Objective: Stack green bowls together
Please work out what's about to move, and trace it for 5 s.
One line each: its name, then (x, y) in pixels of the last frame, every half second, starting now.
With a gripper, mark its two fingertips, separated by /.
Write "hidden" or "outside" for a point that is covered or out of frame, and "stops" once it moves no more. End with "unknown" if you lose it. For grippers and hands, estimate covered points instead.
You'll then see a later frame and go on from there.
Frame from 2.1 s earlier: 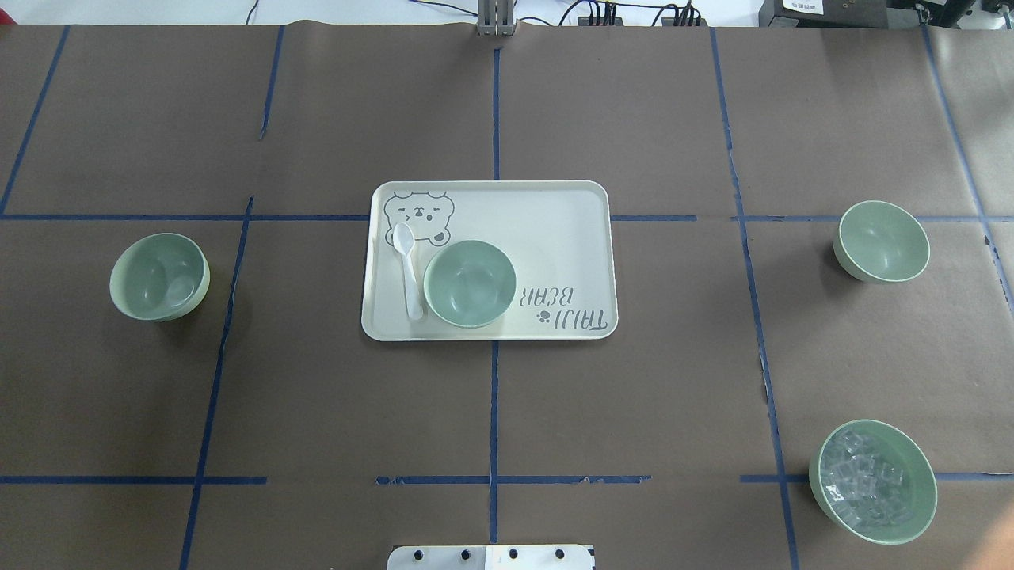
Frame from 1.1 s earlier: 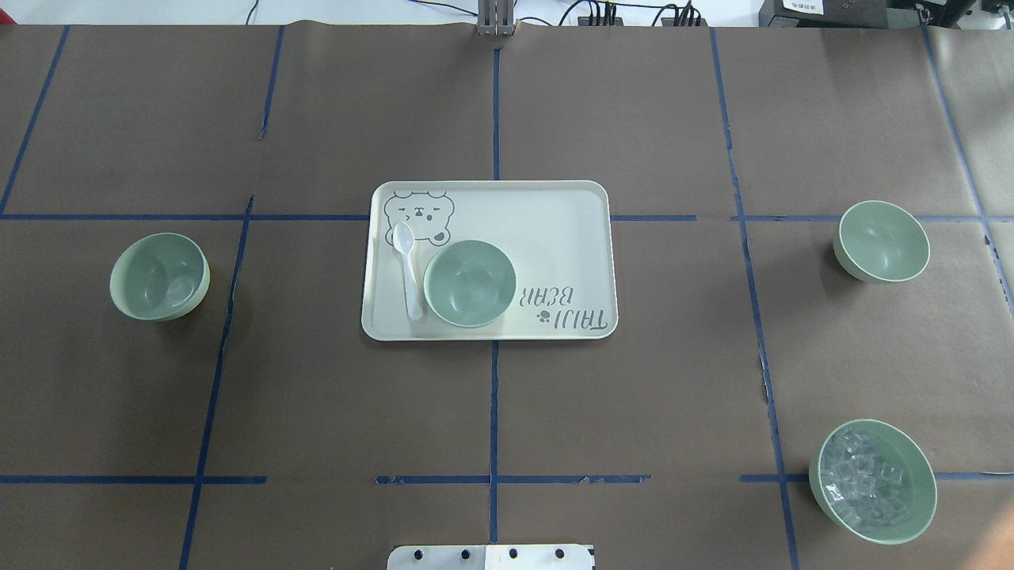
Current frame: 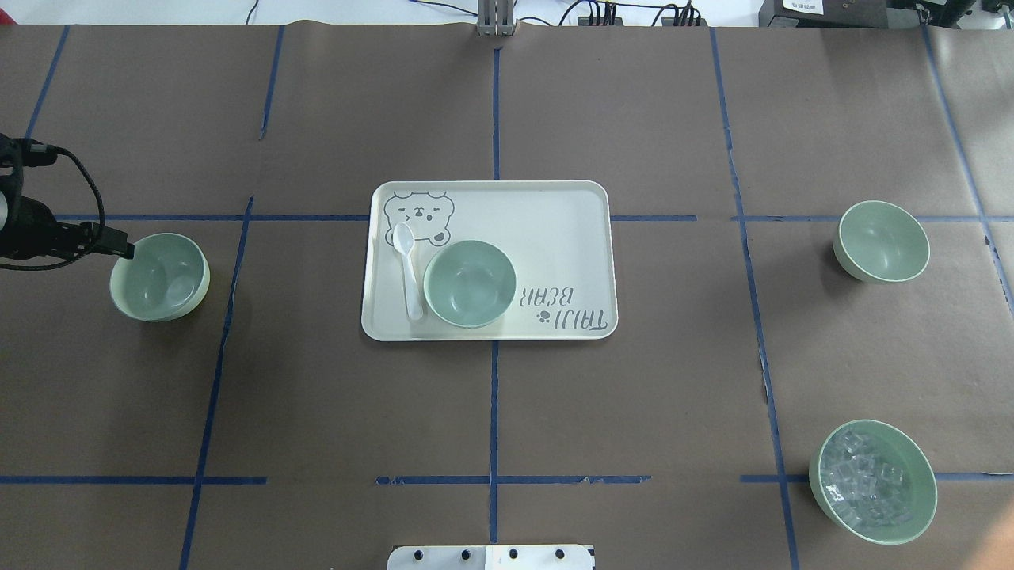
pale green bowl: (160, 277) (160, 277) (162, 278) (162, 275) (160, 252) (202, 205) (288, 181) (394, 210) (466, 239) (474, 253) (472, 266)
pale green bowl: (881, 242) (881, 242) (881, 242) (881, 242) (881, 242) (881, 242) (881, 242) (877, 236) (872, 214) (867, 200) (862, 192)
robot's left gripper: (73, 251)/(130, 251) (95, 269)/(145, 269) (119, 276)/(137, 276) (127, 279)/(130, 279) (127, 249)/(130, 249) (176, 208)/(179, 207) (240, 200)/(243, 198) (359, 235)/(362, 233) (432, 268)/(435, 266) (432, 277)/(434, 275) (431, 286)/(435, 283)
robot's right gripper: outside outside (1004, 191)/outside (977, 202)/outside (948, 211)/(1002, 207) (905, 233)/(958, 230) (894, 247)/(932, 244) (904, 244)/(907, 244) (899, 217)/(902, 217) (895, 202)/(898, 202) (889, 196)/(892, 196)

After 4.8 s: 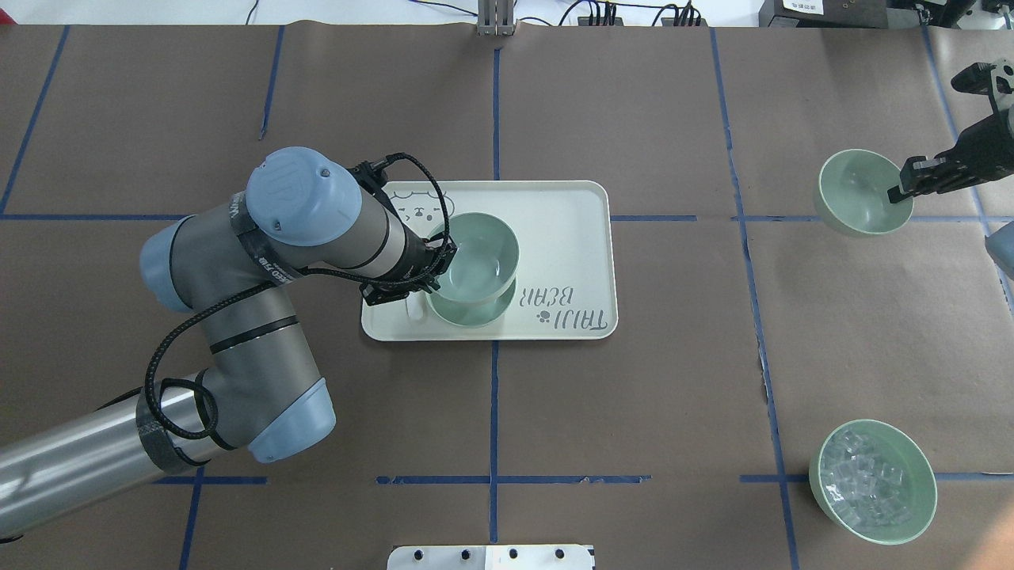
pale green bowl: (472, 260) (471, 278) stops
pale green bowl: (864, 193) (861, 189) (840, 167) (764, 149) (627, 167) (527, 208) (487, 244) (475, 259) (471, 268) stops
robot's left gripper: (432, 284)/(434, 282) (421, 292)/(444, 278) (388, 297)/(444, 266) (320, 232)/(385, 212) (222, 175)/(294, 164) (150, 153)/(223, 151) (63, 130)/(138, 138) outside/(67, 119) outside outside outside
robot's right gripper: (891, 197)/(893, 197) (887, 194)/(890, 194) (871, 182)/(874, 182) (796, 160)/(799, 161) (663, 178)/(666, 179) (572, 213)/(575, 213) (526, 251)/(529, 251) (512, 266)/(515, 266) (490, 258)/(517, 261) (505, 244)/(565, 251) (619, 222)/(681, 220)

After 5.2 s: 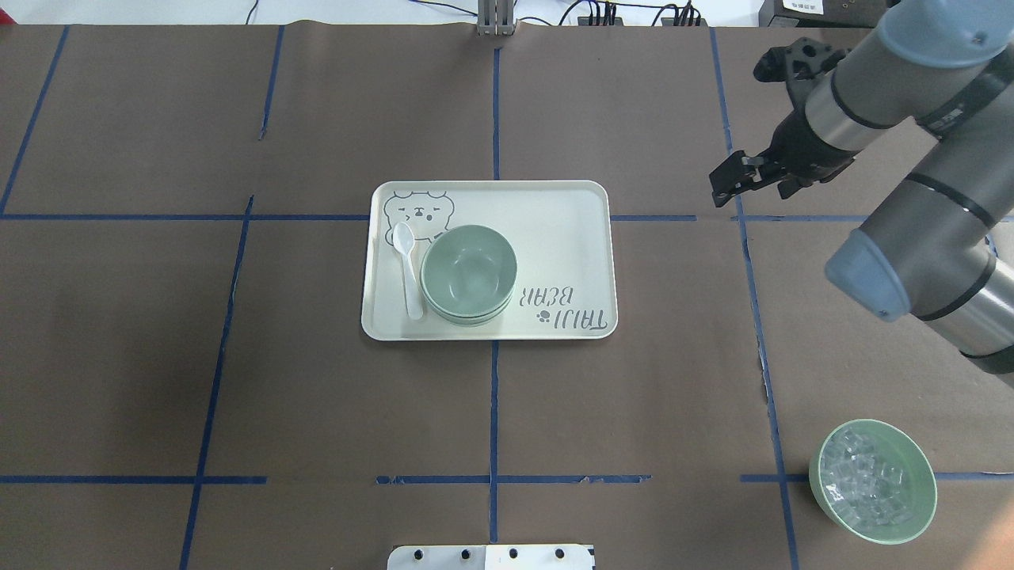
robot's right gripper: (690, 207)/(751, 201) (828, 190)/(885, 177) (963, 177)/outside outside outside outside stops

